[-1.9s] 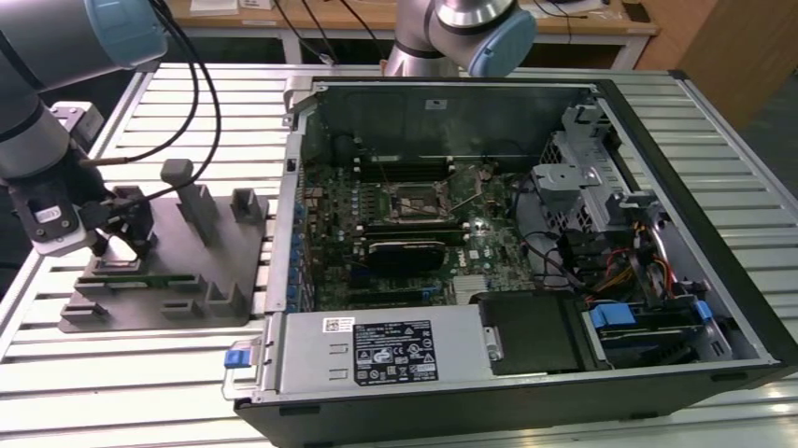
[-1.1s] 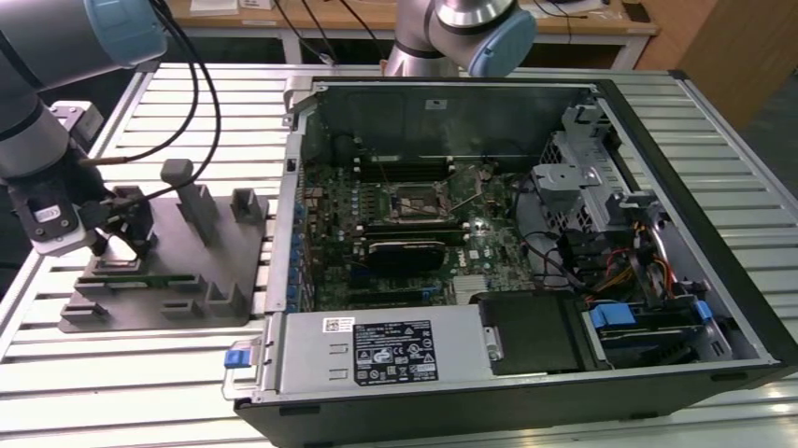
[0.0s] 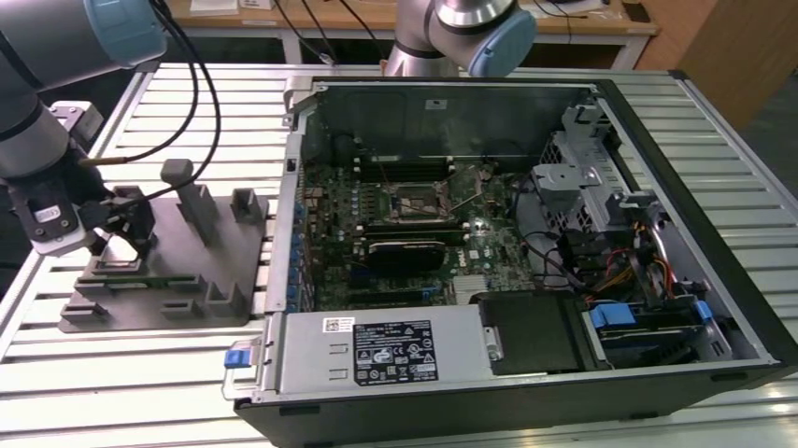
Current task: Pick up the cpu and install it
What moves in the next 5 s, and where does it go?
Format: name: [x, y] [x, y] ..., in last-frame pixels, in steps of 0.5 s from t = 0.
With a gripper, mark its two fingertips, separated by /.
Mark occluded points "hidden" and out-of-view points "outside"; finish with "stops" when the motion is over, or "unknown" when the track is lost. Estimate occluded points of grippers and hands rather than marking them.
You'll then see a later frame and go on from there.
silver square CPU: [120, 253] [120, 253] [120, 253] [120, 253] [120, 253] [120, 253] [120, 253] [118, 250] [115, 247] [110, 242] [105, 237]
gripper: [149, 256]/[108, 255] [149, 255]/[109, 254] [150, 255]/[109, 255] [149, 256]/[109, 256] [149, 256]/[109, 256] [146, 256]/[113, 256] [146, 256]/[113, 256] [145, 255]/[111, 255] [142, 251]/[108, 251] [139, 247]/[104, 247] [135, 243]/[100, 243]

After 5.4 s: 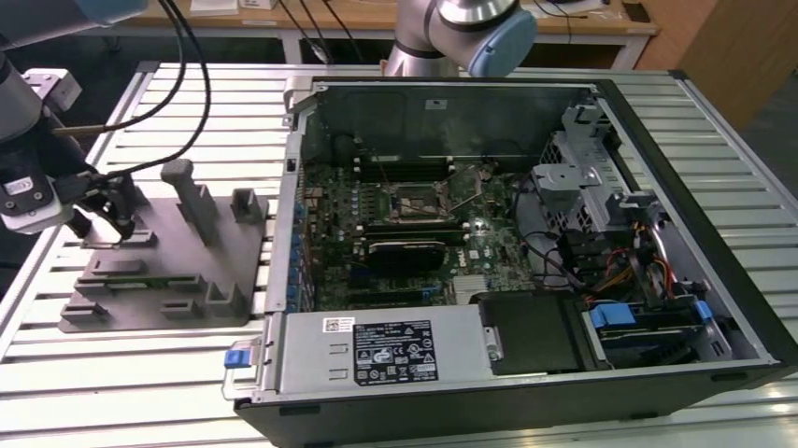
silver square CPU: [101, 233] [97, 228] [93, 223] [89, 219] [85, 214] [80, 209] [74, 201] [67, 194] [61, 187] [54, 179] [47, 172]
gripper: [132, 239]/[97, 239] [129, 235]/[93, 235] [125, 231]/[88, 230] [122, 226]/[84, 226] [118, 221]/[80, 221] [114, 216]/[75, 216] [110, 211]/[70, 210] [104, 203]/[64, 203] [99, 196]/[58, 196] [93, 189]/[52, 189] [87, 181]/[44, 180]

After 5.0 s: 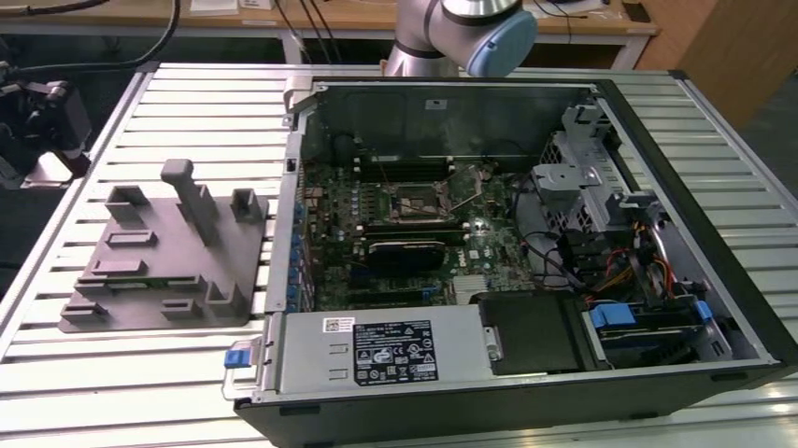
silver square CPU: [47, 172] [38, 161] [30, 151] [21, 141] [16, 129] [12, 117] [7, 105] [2, 93] [1, 89] stops
gripper: [87, 181]/[44, 180] [80, 171]/[36, 171] [73, 161]/[28, 161] [66, 152]/[19, 151] [57, 141]/[10, 140] [49, 130]/outside [39, 118]/outside [31, 106]/outside [28, 102]/outside [32, 102]/outside [48, 102]/outside

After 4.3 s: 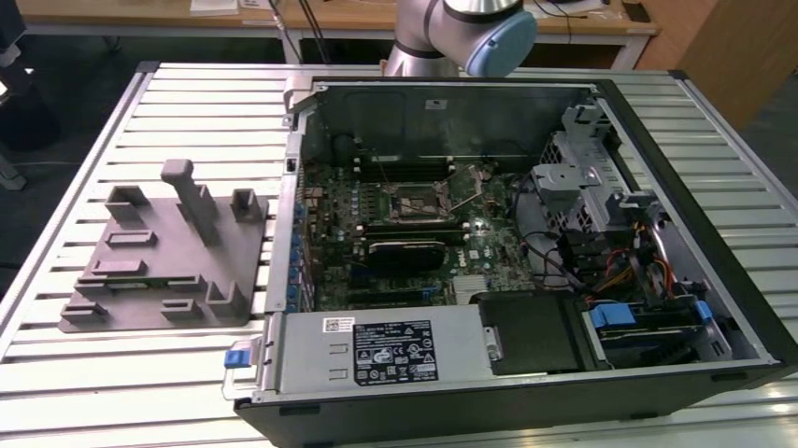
silver square CPU: [1, 88] [4, 87] [14, 86] [34, 86] [55, 86] [78, 86] [102, 86] [126, 86] [150, 86] [179, 86] [207, 86]
gripper: [29, 102]/outside [41, 102]/outside [59, 102]/[7, 102] [78, 102]/[27, 101] [99, 102]/[48, 101] [119, 102]/[68, 101] [141, 102]/[90, 101] [164, 102]/[113, 101] [188, 102]/[138, 101] [218, 102]/[168, 101] [243, 102]/[193, 101]

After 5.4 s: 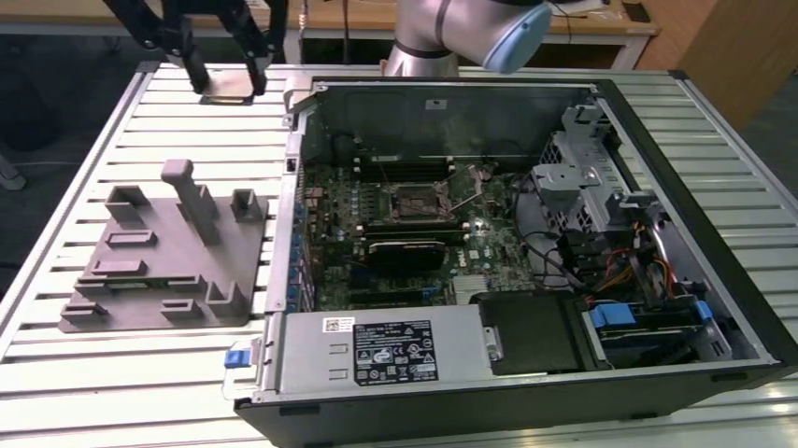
silver square CPU: [228, 86] [253, 86] [278, 86] [303, 86] [328, 86] [353, 86] [378, 86] [403, 86] [426, 86] [449, 87] [472, 87]
gripper: [262, 102]/[213, 101] [286, 102]/[238, 101] [311, 102]/[263, 101] [335, 103]/[287, 101] [358, 103]/[311, 101] [382, 103]/[335, 101] [405, 103]/[358, 101] [427, 103]/[381, 101] [449, 103]/[404, 101] [471, 103]/[426, 101] [493, 103]/[448, 101]

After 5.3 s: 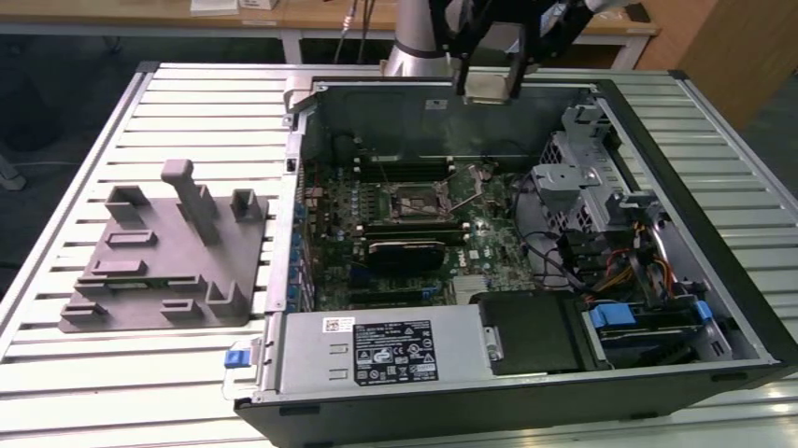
silver square CPU: [486, 87] [494, 92] [498, 98] [496, 106] [494, 114] [491, 122] [489, 129] [487, 136] [485, 142] [484, 148] [482, 154]
gripper: [506, 103]/[462, 101] [519, 106]/[475, 103] [516, 113]/[473, 111] [514, 121]/[472, 118] [512, 127]/[470, 125] [509, 134]/[468, 132] [507, 141]/[467, 139] [505, 147]/[465, 146] [503, 154]/[464, 152] [501, 159]/[462, 158] [499, 165]/[461, 164]

